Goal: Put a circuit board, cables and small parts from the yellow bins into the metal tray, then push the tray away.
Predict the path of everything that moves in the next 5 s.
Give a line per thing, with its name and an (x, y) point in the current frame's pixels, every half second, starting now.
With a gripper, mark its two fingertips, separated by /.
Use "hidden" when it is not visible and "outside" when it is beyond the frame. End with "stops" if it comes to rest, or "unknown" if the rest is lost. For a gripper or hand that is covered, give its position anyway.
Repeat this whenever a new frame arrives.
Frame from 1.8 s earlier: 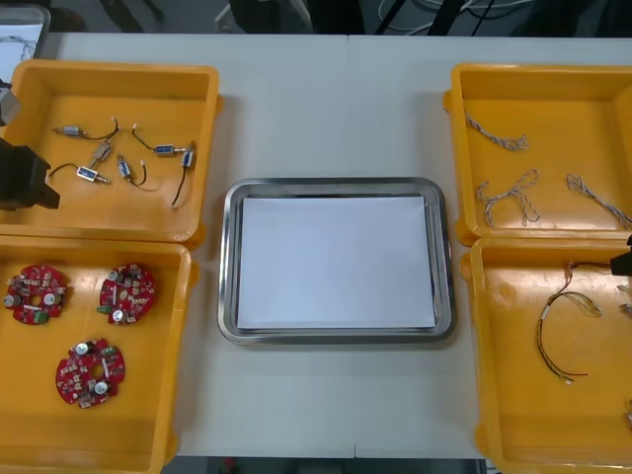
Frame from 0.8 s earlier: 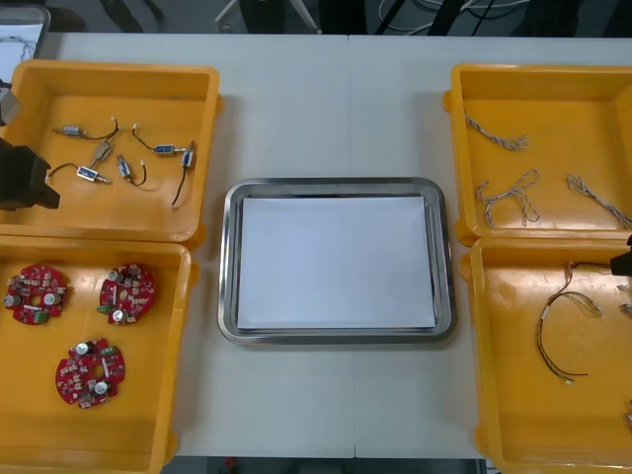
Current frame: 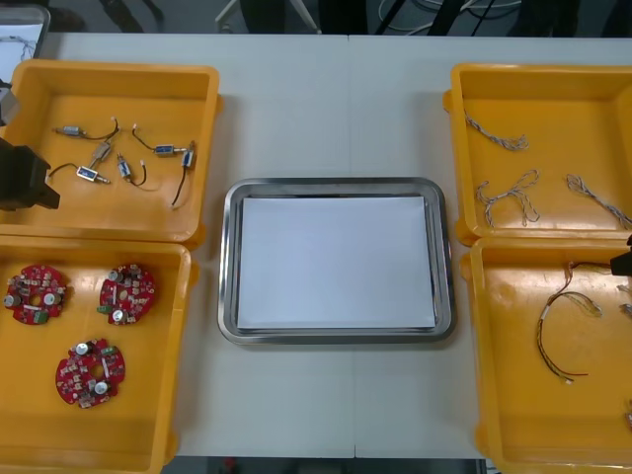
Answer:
robot's left gripper: (55, 205)/(17, 208) (55, 205)/(17, 208) (55, 205)/(17, 208) (55, 205)/(17, 208) (55, 205)/(17, 208) (58, 212)/(21, 215) (77, 237)/(44, 239) (46, 263)/(14, 249) (106, 296)/(81, 276) (123, 322)/(102, 298) (129, 338)/(110, 313)
robot's right gripper: (612, 268)/outside (612, 268)/outside (612, 268)/outside (612, 268)/outside (612, 268)/outside (614, 268)/outside (614, 280)/outside (630, 310)/outside outside outside (624, 388)/outside

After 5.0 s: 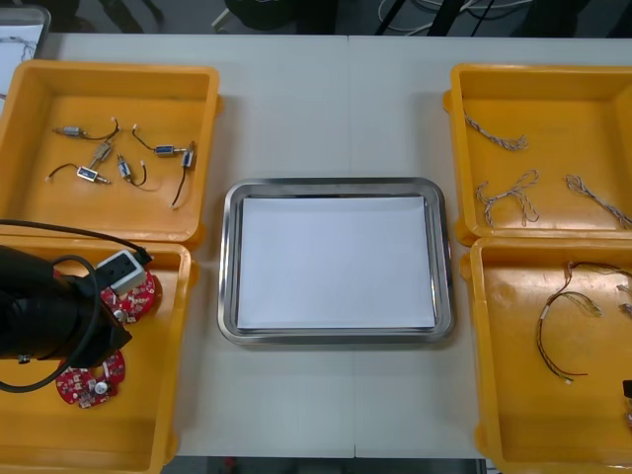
red round circuit board: (90, 373) (90, 373) (90, 373) (90, 373) (90, 373) (93, 375) (95, 379) (88, 371) (84, 355) (112, 337) (151, 321)
robot's left gripper: (129, 338)/(110, 313) (126, 345)/(108, 321) (120, 354)/(101, 329) (116, 353)/(97, 329) (118, 358)/(100, 334) (109, 348)/(108, 346) (110, 349)/(108, 346) (93, 352)/(91, 350) (94, 325)/(92, 323) (110, 312)/(108, 309) (161, 291)/(158, 289)
robot's right gripper: (624, 388)/outside (623, 389)/outside (615, 402)/outside (610, 405)/outside (604, 405)/outside (605, 405)/outside (617, 405)/(629, 405) (622, 403)/(624, 403) (612, 393)/(614, 393) (595, 385)/(597, 384) (558, 361)/(560, 360)

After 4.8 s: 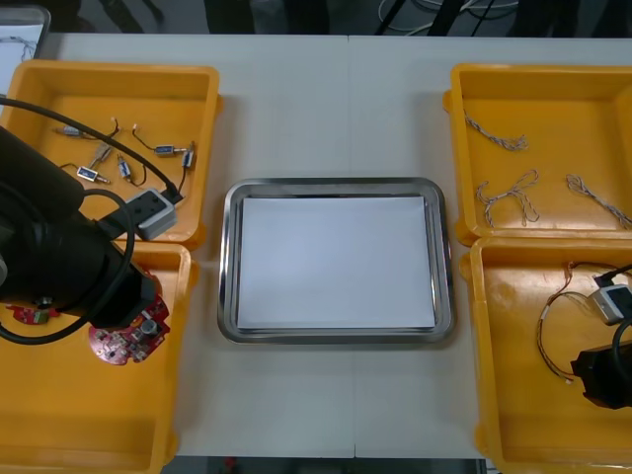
red round circuit board: (128, 326) (184, 313) (240, 300) (266, 299) (272, 298) stops
robot's left gripper: (137, 294)/(135, 292) (200, 284)/(197, 282) (243, 269)/(240, 268) (267, 271)/(264, 270) (270, 271)/(267, 270) (270, 272)/(267, 271) (283, 274)/(253, 266) (286, 270)/(255, 263) (268, 241)/(234, 237) (221, 213)/(185, 213) (169, 180)/(133, 185)
robot's right gripper: (574, 367)/(575, 367) (547, 351)/(549, 350) (527, 325)/(528, 324) (528, 324)/(533, 322) (518, 328)/(546, 318) (571, 310)/(604, 303) (619, 288)/outside (621, 287)/outside (622, 308)/outside (618, 326)/outside (591, 338)/(615, 368)

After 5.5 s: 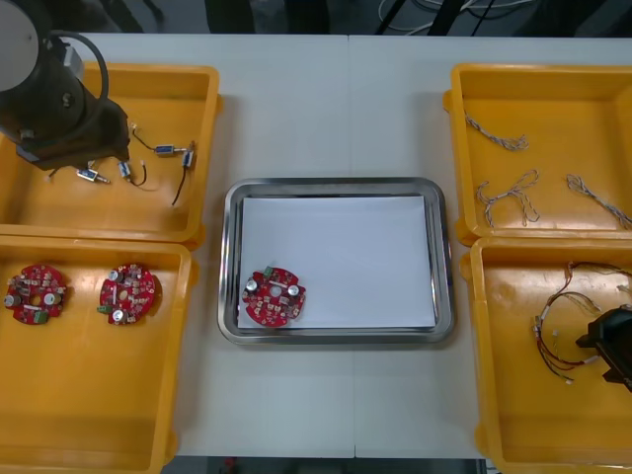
multicoloured wire harness: (585, 338) (585, 338) (585, 338) (585, 338) (585, 338) (588, 341) (609, 328) (621, 307) (617, 274) (564, 245) (503, 235)
robot's left gripper: (124, 159)/(89, 167) (104, 146)/(70, 158) (95, 147)/(65, 162) (96, 150)/(68, 167) (96, 161)/(70, 177) (101, 169)/(76, 185) (107, 173)/(82, 188) (108, 178)/(86, 191) (102, 182)/(94, 186) (103, 186)/(95, 191) (99, 185)/(90, 190)
robot's right gripper: (579, 345)/(602, 373) (577, 356)/(601, 385) (577, 359)/(601, 388) (579, 358)/(602, 387) (578, 356)/(601, 385) (585, 366)/(586, 366) (630, 354)/(630, 355) outside outside (589, 257)/(590, 257) (523, 239)/(524, 238)

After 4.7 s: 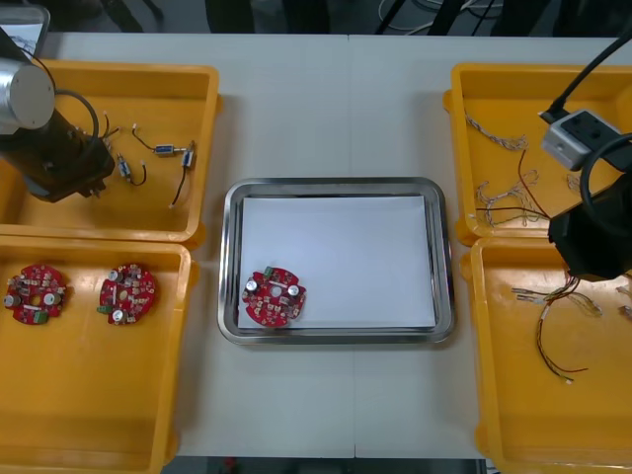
multicoloured wire harness: (538, 232) (479, 237) (420, 242) (397, 266) (378, 293) (371, 299) stops
small blue solenoid with black lead: (87, 176) (82, 167) (77, 159) (92, 151) (129, 152) (146, 157) (155, 161) (156, 161) (163, 160) (196, 160) (245, 179)
robot's left gripper: (102, 189)/(94, 194) (94, 184)/(84, 188) (92, 172)/(82, 176) (106, 162)/(95, 165) (143, 163)/(132, 165) (167, 175)/(156, 176) (169, 175)/(158, 176) (170, 174)/(159, 176) (173, 174)/(162, 176) (208, 173)/(197, 174) (263, 194)/(253, 197)
robot's right gripper: (561, 242)/(562, 242) (494, 235)/(495, 234) (440, 233)/(440, 232) (414, 241)/(414, 240) (392, 271)/(392, 270) (383, 280)/(383, 279) (384, 300)/(384, 270) (390, 296)/(391, 263) (419, 245)/(426, 209) (481, 181)/(499, 144) (562, 142)/(593, 110)

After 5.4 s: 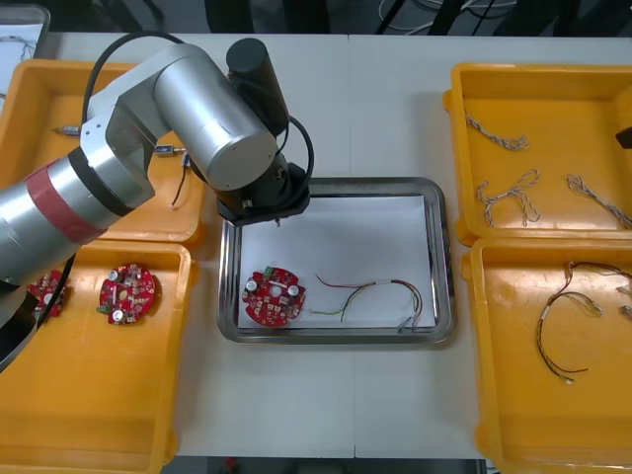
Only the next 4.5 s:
small blue solenoid with black lead: (273, 202) (269, 217) (267, 223) stops
robot's left gripper: (284, 215)/(275, 217) (282, 238)/(273, 240) (292, 237)/(262, 242) (291, 235)/(261, 240) (265, 204)/(232, 211) (208, 172)/(174, 175) (155, 150)/(121, 160) (141, 132)/(110, 144) (125, 138)/(95, 151) (117, 141)/(87, 151)
robot's right gripper: (620, 140)/outside outside outside (613, 167)/outside (594, 163)/(625, 157) (571, 171)/(600, 165) (556, 177)/(583, 173) (551, 186)/(578, 181) (549, 185)/(572, 181) (557, 185)/(557, 185)

